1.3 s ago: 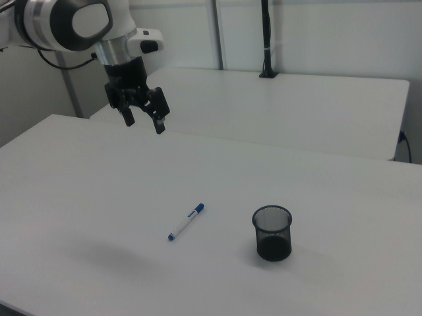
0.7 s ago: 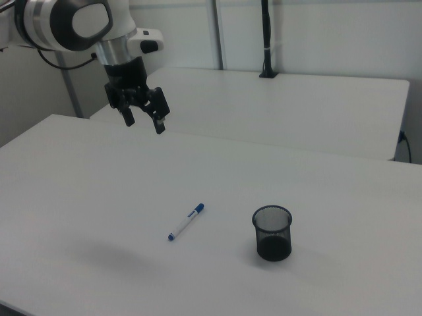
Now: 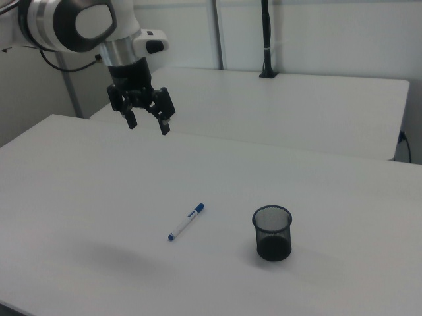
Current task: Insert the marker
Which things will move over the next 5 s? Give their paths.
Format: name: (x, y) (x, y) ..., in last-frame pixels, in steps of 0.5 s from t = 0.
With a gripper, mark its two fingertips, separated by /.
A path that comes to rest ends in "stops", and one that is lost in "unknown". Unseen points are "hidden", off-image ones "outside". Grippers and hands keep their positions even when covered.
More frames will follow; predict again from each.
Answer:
blue and white marker: (187, 222) (187, 222) (187, 222) (187, 222) (187, 222) (191, 208) (201, 179) (223, 151) (246, 171) (270, 190) (276, 209)
gripper: (167, 133)/(137, 128) (196, 154)/(164, 153) (215, 186)/(186, 183) (220, 205)/(196, 198) (213, 212)/(192, 205) (207, 211)/(202, 209) (215, 161)/(210, 159) (246, 121)/(240, 120) (271, 147)/(265, 146) (286, 169)/(280, 168) (290, 181)/(284, 179)

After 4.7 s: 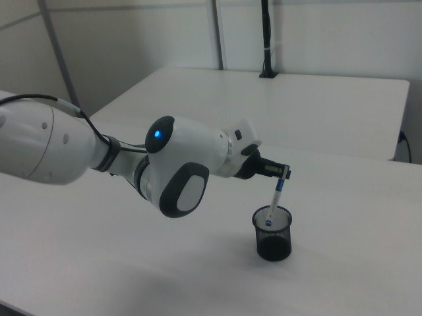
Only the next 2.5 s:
blue and white marker: (277, 196) (276, 214) (276, 224) stops
gripper: (288, 174)/(282, 173) (289, 183)/(284, 182) (296, 183)/(276, 178) (289, 164)/(261, 155) (228, 134)/(202, 124) (170, 135)/(144, 127)

